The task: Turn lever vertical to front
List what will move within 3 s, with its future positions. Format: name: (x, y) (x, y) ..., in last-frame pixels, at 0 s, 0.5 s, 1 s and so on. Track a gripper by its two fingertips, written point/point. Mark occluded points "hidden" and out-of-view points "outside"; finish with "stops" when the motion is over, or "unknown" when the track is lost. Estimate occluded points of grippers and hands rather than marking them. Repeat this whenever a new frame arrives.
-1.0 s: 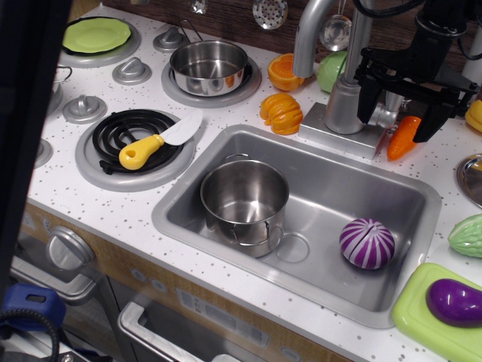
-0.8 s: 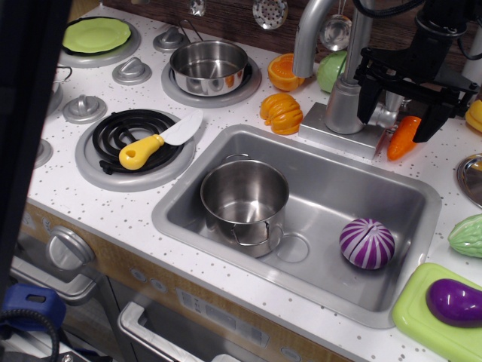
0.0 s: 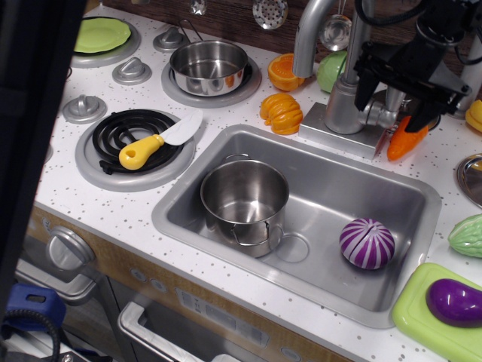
silver faucet lever: (392, 98) (392, 98) (392, 98) (392, 99) (391, 104) (389, 110) (380, 139)
black robot gripper: (359, 109)/(409, 132) (362, 98)/(411, 122) (381, 81)/(415, 100) (382, 84)/(412, 98) (380, 94)/(407, 106) (377, 104)/(404, 113) (362, 156)/(387, 164)

